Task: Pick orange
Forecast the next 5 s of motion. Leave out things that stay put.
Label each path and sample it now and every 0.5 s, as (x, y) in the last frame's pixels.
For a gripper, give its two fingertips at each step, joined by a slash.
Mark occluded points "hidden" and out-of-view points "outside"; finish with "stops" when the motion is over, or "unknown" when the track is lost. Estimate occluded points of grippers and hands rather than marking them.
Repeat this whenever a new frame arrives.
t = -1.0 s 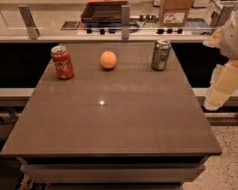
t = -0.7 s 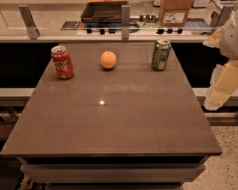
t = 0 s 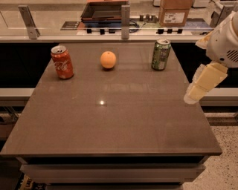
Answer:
robot gripper with cream fingers: (189, 101)/(197, 44) (169, 98)/(186, 47) (151, 97)/(176, 51) (138, 96)/(164, 51) (133, 95)/(160, 52) (123, 91)/(150, 52) (112, 86)/(139, 54) (107, 80)/(134, 51) (102, 73)/(129, 48) (98, 72)/(125, 49) (95, 71)/(121, 49)

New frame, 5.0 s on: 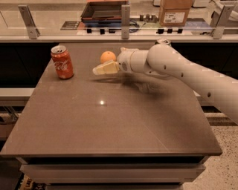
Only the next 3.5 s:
orange: (108, 60) (106, 60) (105, 61) (104, 60) (103, 59) (104, 53) (104, 45) (102, 35)
robot gripper with cream fingers: (95, 71)/(121, 49) (96, 67)/(111, 53) (97, 65)/(107, 55) (96, 64)/(106, 54) (95, 63)/(105, 53) (96, 57)/(106, 47) (97, 50)/(107, 39) (95, 41)/(105, 29)

